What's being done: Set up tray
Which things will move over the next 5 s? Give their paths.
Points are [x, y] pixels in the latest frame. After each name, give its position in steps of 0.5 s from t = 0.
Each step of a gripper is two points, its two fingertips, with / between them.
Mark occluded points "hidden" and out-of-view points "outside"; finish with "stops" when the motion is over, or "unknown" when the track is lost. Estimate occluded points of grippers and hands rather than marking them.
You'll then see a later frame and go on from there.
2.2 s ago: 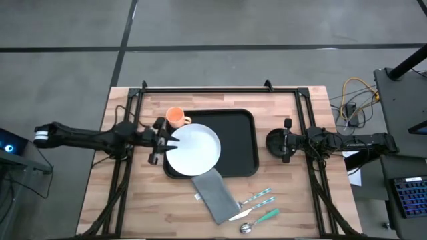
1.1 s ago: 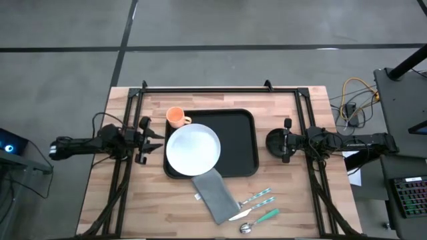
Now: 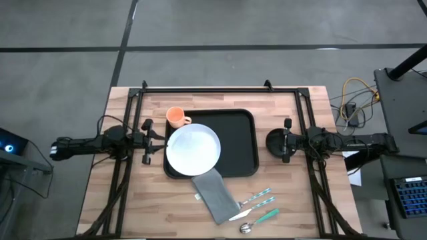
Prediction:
robot's right gripper: [265, 142]/[266, 136] [265, 142]/[266, 136] [265, 142]/[266, 136] [265, 142]/[266, 136] [265, 142]/[266, 136] [265, 142]/[266, 136] [265, 141]/[266, 136] [266, 139]/[266, 133] [277, 128]/[277, 122] [278, 125]/[278, 119] [274, 125]/[274, 119]

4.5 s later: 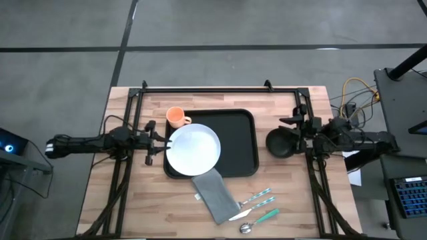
robot's right gripper: [278, 125]/[278, 119] [274, 125]/[274, 119] [274, 128]/[275, 123] [277, 134]/[278, 129] [281, 142]/[281, 137] [279, 150]/[279, 145] [280, 157]/[280, 151] [281, 157]/[282, 152] [279, 159]/[280, 154] [279, 158]/[280, 156] [277, 156]/[277, 156]

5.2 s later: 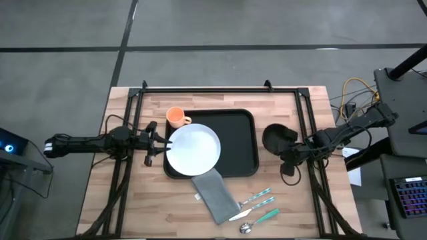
black bowl: [278, 139] [260, 128] [233, 123] [221, 125] [210, 128] [200, 136] [195, 141] [195, 142] [195, 144] stops
robot's right gripper: [274, 153]/[274, 152] [258, 145]/[258, 145] [233, 140]/[233, 140] [220, 143]/[220, 143] [215, 146]/[215, 146] [210, 150]/[210, 150] [206, 152]/[206, 152] [207, 153]/[207, 153] [207, 155]/[207, 155] stops

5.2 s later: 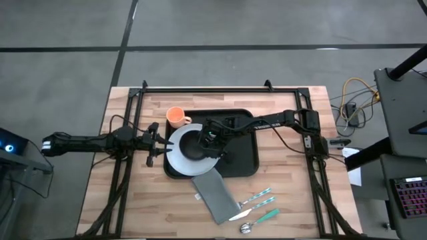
robot's right gripper: [207, 156]/[207, 156] [207, 156]/[207, 156] [207, 157]/[205, 155] [207, 156]/[204, 152] [208, 156]/[204, 152] [209, 157]/[205, 153] [208, 157]/[205, 153] [211, 160]/[208, 156] [215, 163]/[212, 159] [219, 172]/[216, 168] [217, 174]/[216, 169]

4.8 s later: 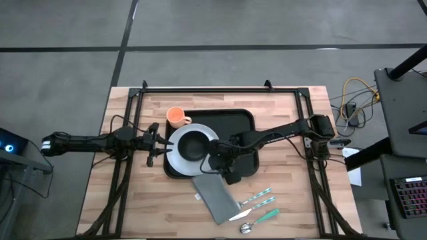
gray cloth napkin: [216, 195] [216, 195] [216, 195] [216, 195] [216, 195] [216, 195] [216, 195] [216, 196] [217, 196] [218, 193] [220, 185]
robot's right gripper: [217, 173]/[215, 169] [218, 177]/[218, 173] [219, 184]/[220, 180] [226, 188]/[227, 184] [227, 189]/[228, 183] [226, 189]/[229, 181] [221, 190]/[224, 181] [220, 192]/[223, 183] [220, 189]/[221, 186] [220, 190]/[220, 190] [224, 176]/[224, 176]

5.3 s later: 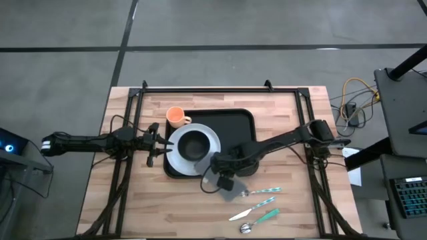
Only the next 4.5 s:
gray cloth napkin: [221, 176] [220, 165] [227, 159] [236, 153] [237, 151] [238, 148] [239, 146] stops
robot's right gripper: [224, 170]/[224, 170] [224, 161]/[224, 161] [228, 159]/[228, 159] [241, 150]/[241, 150] [243, 142]/[243, 142] [238, 143]/[238, 143] [243, 142]/[243, 142] [241, 145]/[242, 144] [245, 146]/[248, 143] [241, 146]/[244, 143]

